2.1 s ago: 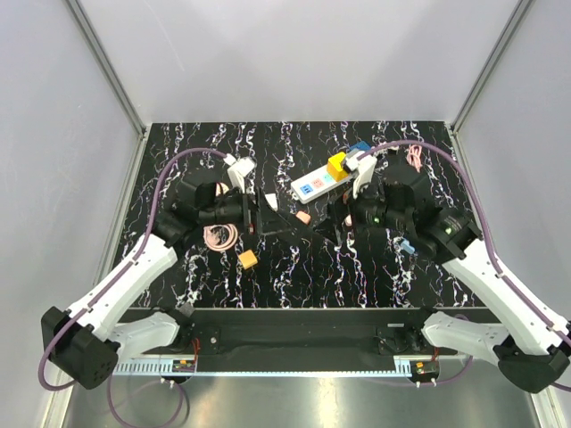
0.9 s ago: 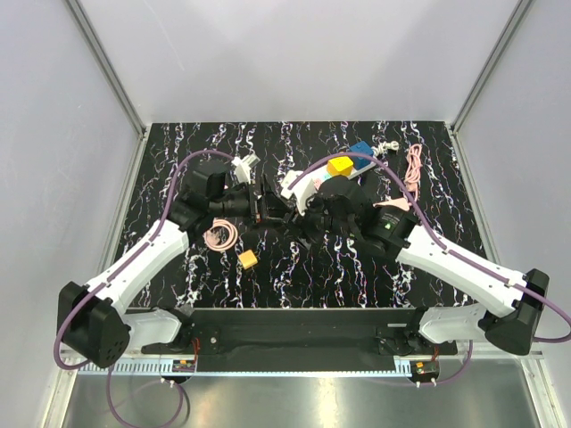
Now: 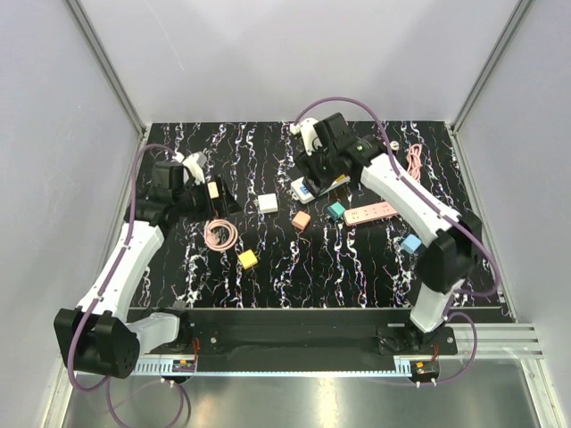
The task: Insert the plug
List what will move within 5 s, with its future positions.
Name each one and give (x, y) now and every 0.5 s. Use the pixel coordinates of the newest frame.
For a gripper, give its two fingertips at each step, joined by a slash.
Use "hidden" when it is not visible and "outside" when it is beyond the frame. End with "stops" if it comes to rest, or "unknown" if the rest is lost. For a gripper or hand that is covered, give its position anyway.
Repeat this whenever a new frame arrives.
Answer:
robot's left gripper: (216, 213)/(241, 208) (210, 226)/(237, 224) stops
robot's right gripper: (310, 185)/(326, 172) (310, 169)/(324, 160) (314, 178)/(327, 170) (313, 179)/(326, 171) (312, 177)/(326, 169) (312, 177)/(326, 170) (314, 176)/(328, 168) (315, 175)/(329, 167) stops

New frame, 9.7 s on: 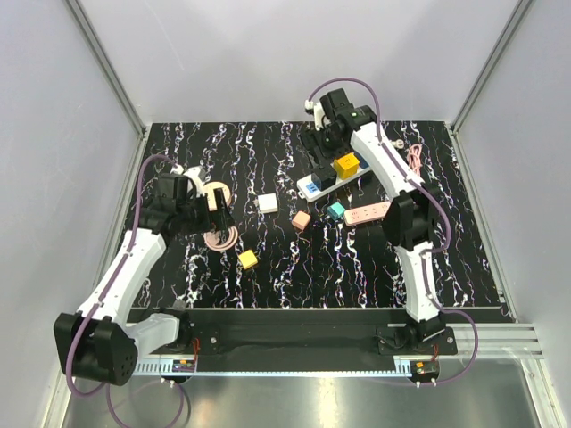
white charger plug: (267, 203) (267, 203) (267, 203) (267, 203) (274, 212) (281, 212) (286, 211) (288, 213) (317, 208) (365, 206) (393, 207)
robot's left gripper: (206, 226)/(233, 222) (214, 223)/(236, 221) (247, 195)/(269, 202) (258, 197)/(276, 210) (266, 209)/(276, 216) (266, 211)/(277, 219) (272, 211)/(282, 222) (274, 215)/(284, 227) (267, 207)/(286, 229) (256, 207)/(277, 230) (258, 212)/(279, 237)
robot's right gripper: (312, 168)/(335, 158) (315, 219)/(339, 213) (315, 225)/(339, 221) (317, 220)/(341, 215) (317, 221)/(341, 216) (302, 221)/(323, 220) (289, 211)/(302, 213) (285, 212)/(291, 215) (297, 211)/(302, 212) (383, 204)/(392, 204) (391, 203)/(400, 202)

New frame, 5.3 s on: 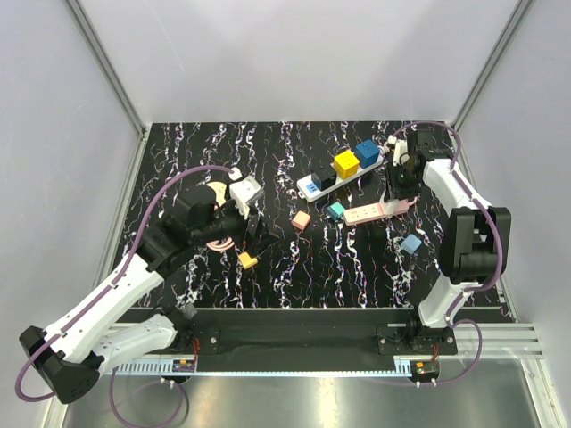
small yellow charger plug: (248, 259) (248, 259) (248, 259) (248, 259) (248, 259) (248, 259) (248, 259) (248, 259) (250, 261) (269, 247) (298, 209)
robot's left gripper: (259, 212)/(279, 237) (258, 212)/(279, 236) (258, 212)/(279, 237) (258, 212)/(279, 237) (258, 212)/(279, 237) (252, 210)/(276, 230) (243, 234)/(269, 243) (249, 248)/(268, 258) (246, 257)/(261, 265) (268, 246)/(281, 247) (308, 212)/(311, 199)
robot's right gripper: (388, 200)/(396, 199) (388, 199)/(396, 197) (387, 200)/(396, 199) (385, 204)/(393, 202) (385, 204)/(393, 202) (377, 196)/(404, 192) (353, 185)/(382, 187) (335, 212)/(363, 213) (335, 207)/(363, 206) (329, 214)/(355, 212) (304, 207)/(327, 197)

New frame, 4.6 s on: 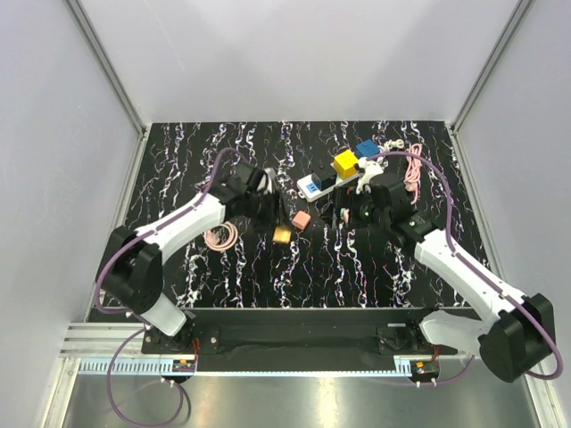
small yellow charger plug: (282, 235) (303, 201) (307, 189) (317, 189) hidden hidden (376, 207) stops
robot's left gripper: (280, 233)/(292, 230) (309, 206)/(311, 192) (309, 192)/(307, 178) (311, 197)/(306, 172) (273, 193)/(289, 177) (244, 218)/(269, 217) (239, 222)/(264, 224) stops
robot's right gripper: (322, 216)/(348, 212) (302, 204)/(323, 194) (304, 194)/(312, 190) (313, 195)/(322, 191) (362, 207)/(370, 205) (371, 214)/(380, 212) (373, 212)/(380, 209) (374, 207)/(382, 204) (373, 208)/(381, 205) (374, 209)/(381, 207) (370, 200)/(382, 197)

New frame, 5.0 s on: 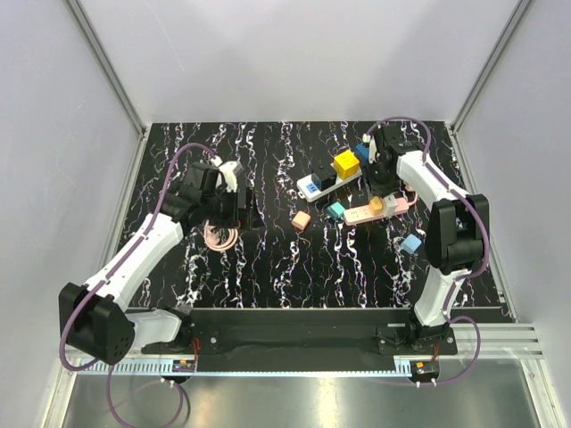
salmon pink charger plug: (302, 220) (302, 220) (302, 220) (302, 220) (302, 220) (302, 220) (302, 220) (301, 221) (301, 222) (307, 214) (317, 198)
robot's left gripper: (237, 222)/(263, 224) (237, 221)/(263, 224) (236, 222)/(262, 224) (231, 219)/(258, 221) (230, 219)/(257, 220) (235, 220)/(260, 221) (287, 203)/(309, 210) (293, 217)/(313, 225) (295, 217)/(309, 222) (305, 223)/(315, 224) (320, 196)/(324, 187)
robot's right gripper: (370, 198)/(382, 196) (378, 195)/(378, 195) (380, 200)/(380, 200) (380, 193)/(380, 193) (390, 195)/(390, 195) (385, 189)/(397, 189) (368, 182)/(396, 187) (369, 173)/(396, 178) (369, 174)/(396, 179) (357, 183)/(380, 186) (325, 197)/(342, 195)

